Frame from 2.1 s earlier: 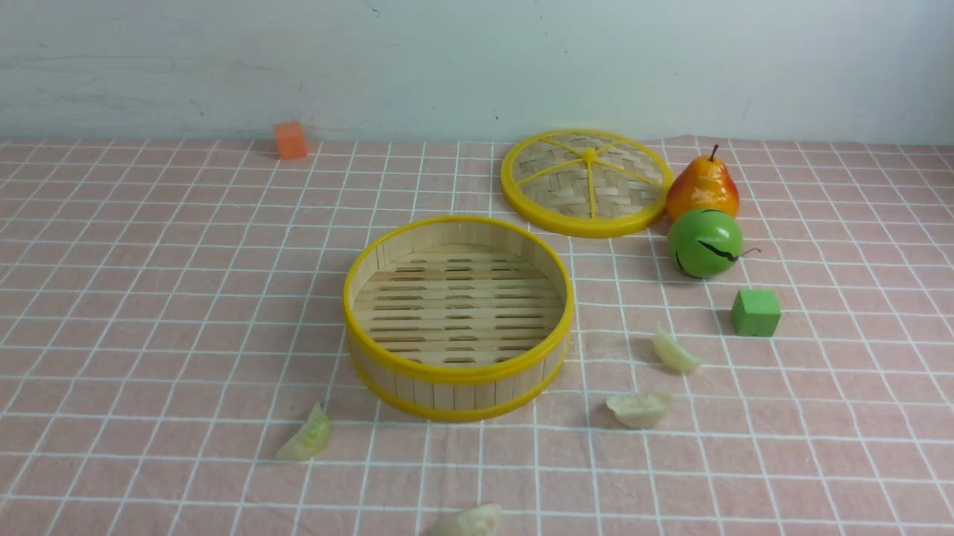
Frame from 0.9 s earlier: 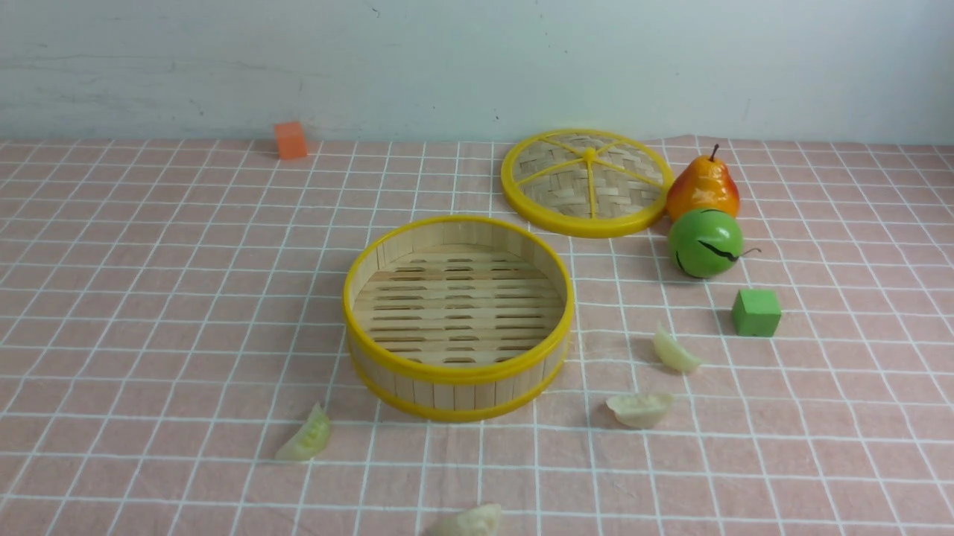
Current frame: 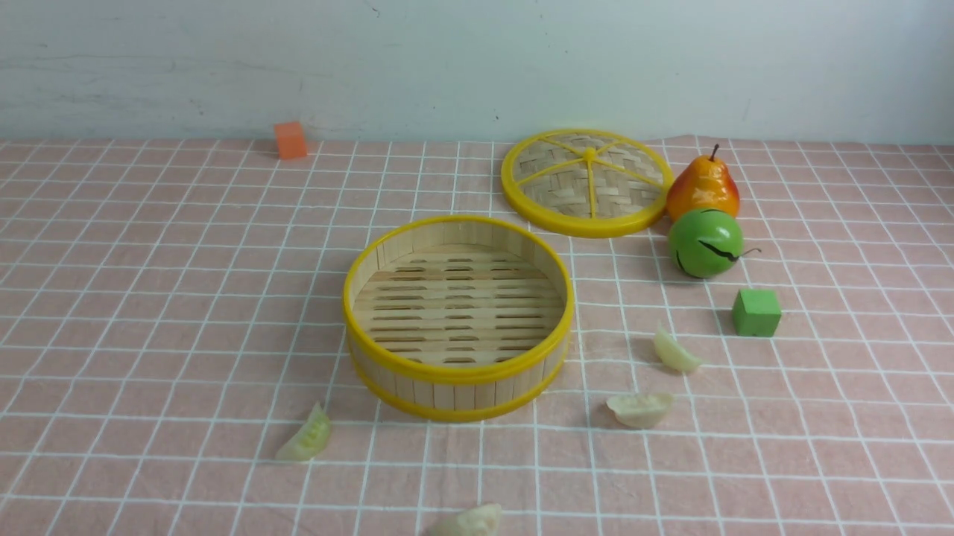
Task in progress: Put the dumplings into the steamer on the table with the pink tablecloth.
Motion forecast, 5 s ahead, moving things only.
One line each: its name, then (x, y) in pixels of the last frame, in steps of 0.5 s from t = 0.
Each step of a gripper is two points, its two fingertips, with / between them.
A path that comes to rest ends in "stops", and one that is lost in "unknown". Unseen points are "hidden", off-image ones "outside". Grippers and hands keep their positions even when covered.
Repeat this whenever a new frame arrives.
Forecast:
pale green dumpling: (306, 435) (306, 435) (306, 435) (306, 435) (306, 435) (304, 435) (306, 433) (347, 405) (406, 366) (466, 326) hidden
robot's left gripper: outside outside (58, 517)/(66, 503) (75, 459)/(75, 459) (243, 412)/(282, 427) (261, 417)/(313, 430) (306, 425)/(330, 431) (306, 414)/(326, 419) (465, 277)/(486, 281) (487, 311)/(511, 315) (448, 225)/(508, 242)
robot's right gripper: outside outside outside (931, 439)/(932, 439) outside outside outside outside outside outside outside

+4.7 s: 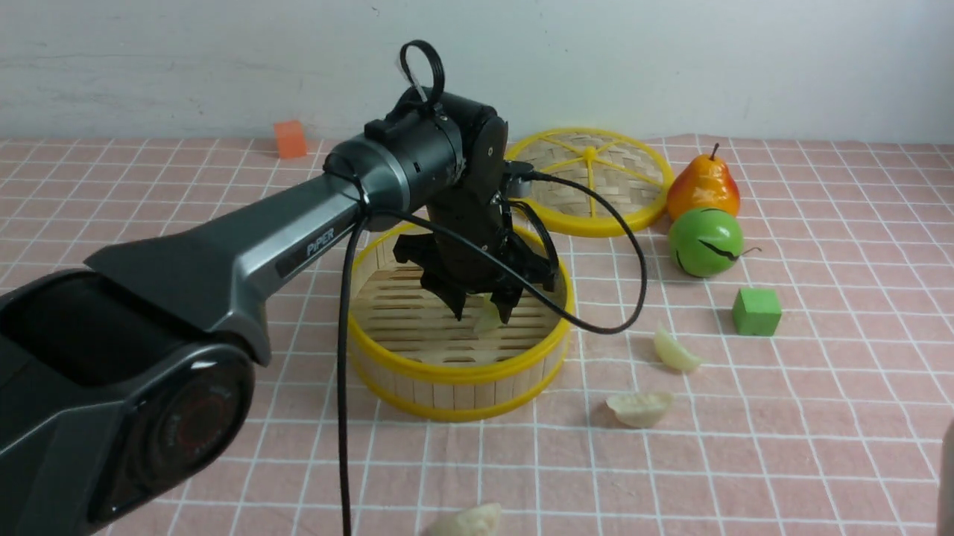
white dumpling: (468, 523) (468, 523) (468, 523) (468, 523) (462, 379) (422, 292) (417, 319) stops
robot's left gripper: (472, 308)/(511, 316) (467, 287)/(526, 327) (454, 469)/(489, 529) (466, 521)/outside (474, 336)/(500, 352) (418, 299)/(442, 304) (400, 261)/(445, 269) (278, 23)/(323, 27) (70, 370)/(75, 370) outside outside
robot's right gripper: outside outside outside outside outside outside outside (711, 382)/(719, 368) (712, 394)/(720, 379) (694, 436)/(704, 387) (637, 445)/(645, 391)

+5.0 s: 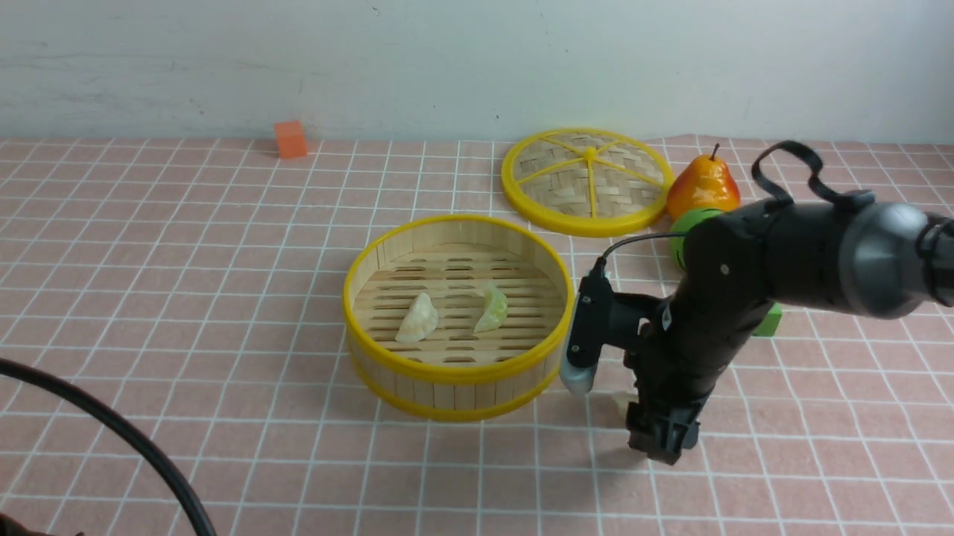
white dumpling: (642, 409) (606, 308) (522, 259) (458, 267) (443, 277) stops
pale yellow dumpling: hidden (675, 353) (675, 353) (675, 353) (675, 353) (675, 353) (680, 354) (575, 308) (484, 295) (467, 339) (467, 337)
robot's right gripper: (637, 445)/(645, 391) (627, 387)/(635, 363) (485, 249)/(507, 236) (434, 283)/(456, 271) (465, 205)/(518, 174) (651, 239)/(696, 214) (659, 358)/(698, 339) (652, 321)/(675, 310) (482, 302)/(503, 287) (457, 341)/(495, 305) (524, 222)/(528, 219)

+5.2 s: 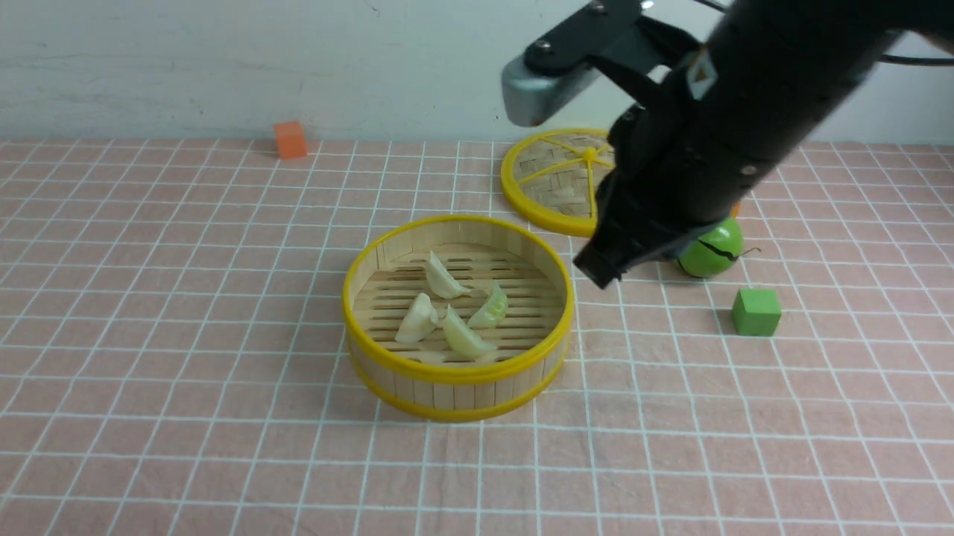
robot's right gripper: (601, 256)/(601, 255) (792, 274)/(794, 272) (933, 419)/(934, 418) (925, 467)/(925, 467) outside outside stops

